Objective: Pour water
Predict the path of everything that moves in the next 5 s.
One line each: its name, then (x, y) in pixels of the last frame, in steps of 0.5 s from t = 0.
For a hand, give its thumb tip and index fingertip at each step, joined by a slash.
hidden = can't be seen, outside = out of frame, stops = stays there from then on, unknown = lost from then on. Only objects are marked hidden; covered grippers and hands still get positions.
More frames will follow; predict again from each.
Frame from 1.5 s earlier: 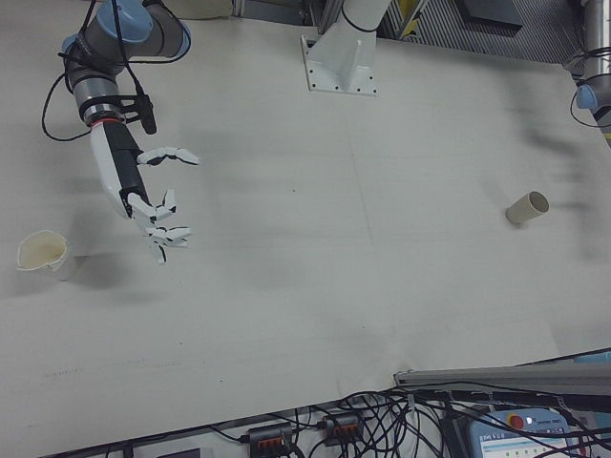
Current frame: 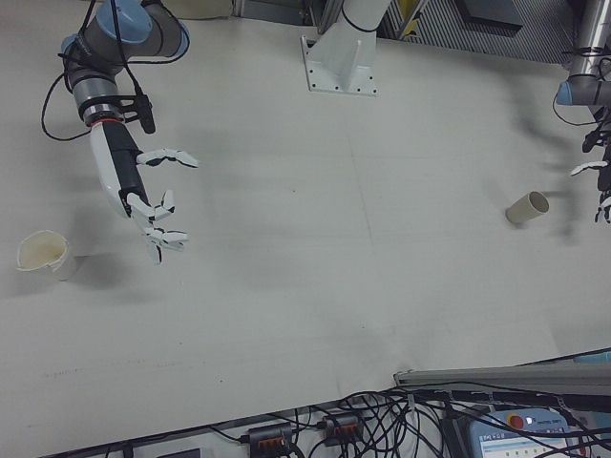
beige cylindrical cup: (527, 207) (527, 207) (527, 207) (527, 207) (527, 207) (527, 207) (526, 206) (529, 206) (533, 205) (536, 204) (540, 203)
left robot hand: (199, 164)/(170, 190) (199, 162)/(170, 191) (199, 161)/(169, 192) (197, 161)/(168, 191) (195, 160)/(167, 191) (194, 159)/(165, 191) (193, 158)/(164, 191) (190, 156)/(160, 190) (186, 155)/(156, 189) (165, 151)/(132, 186) (112, 145)/(75, 180)
right robot hand: (571, 174)/(600, 207) (555, 175)/(583, 211) (544, 177)/(570, 216) (538, 180)/(564, 220) (532, 183)/(558, 225) (521, 186)/(545, 227) (510, 188)/(530, 229) (513, 192)/(533, 224) (516, 196)/(536, 220) (520, 198)/(539, 217) (524, 196)/(544, 215)

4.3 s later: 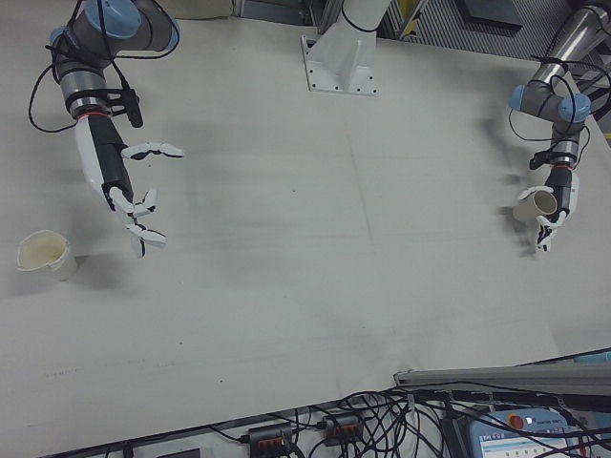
left robot hand: (184, 154)/(154, 189) (132, 147)/(96, 182) (101, 143)/(62, 178) outside outside (8, 193)/(0, 239) (13, 202)/(0, 249) (18, 212)/(0, 260) (23, 220)/(0, 269) (30, 228)/(0, 276) (36, 235)/(0, 283)

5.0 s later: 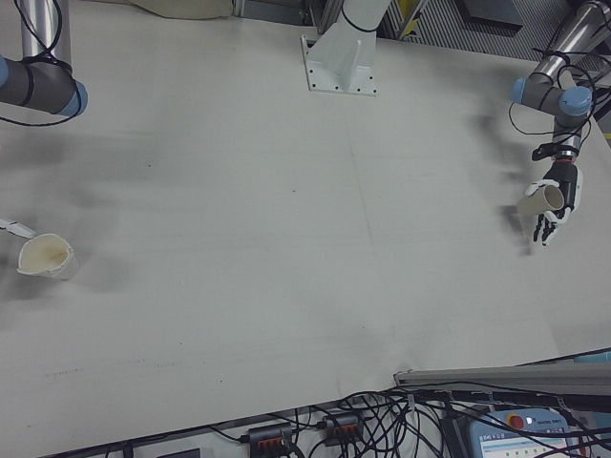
left robot hand: (36, 235)/(0, 283) (22, 228)/(0, 280) (9, 220)/(0, 276) (22, 227)/(0, 283) (48, 232)/(22, 289) (54, 234)/(28, 288) (61, 232)/(33, 287) (67, 228)/(39, 286) (74, 224)/(45, 285) (75, 222)/(46, 282) (74, 220)/(46, 278)

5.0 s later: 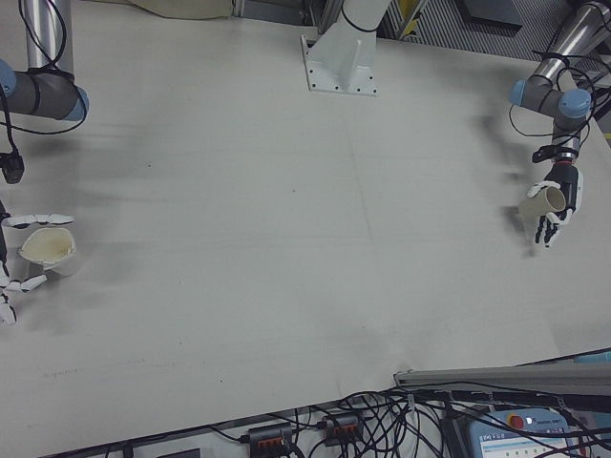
white paper cup: (51, 251) (57, 251) (64, 250) (70, 250) (106, 213) (147, 167) (189, 122) (341, 111) (321, 119) (293, 127) (278, 132)
beige cylindrical cup: (541, 202) (540, 202) (540, 201) (539, 201) (503, 193) (458, 183) (413, 173) (375, 164) (391, 165) (409, 166) (419, 166)
left robot hand: (74, 219)/(46, 278) (82, 226)/(57, 275) (91, 232)/(68, 273) (91, 236)/(68, 261) (122, 199)/(110, 223) (161, 153)/(160, 181) (199, 107)/(211, 138) (357, 101)/(376, 125) (334, 108)/(352, 135) (305, 116)/(320, 145) (289, 120)/(303, 150)
right robot hand: (528, 196)/(547, 214) (527, 195)/(546, 213) (526, 195)/(545, 213) (526, 195)/(545, 213) (489, 185)/(505, 205) (443, 174)/(457, 196) (397, 163)/(408, 186) (362, 148)/(364, 177) (376, 150)/(383, 177) (392, 152)/(404, 177) (401, 154)/(415, 177)

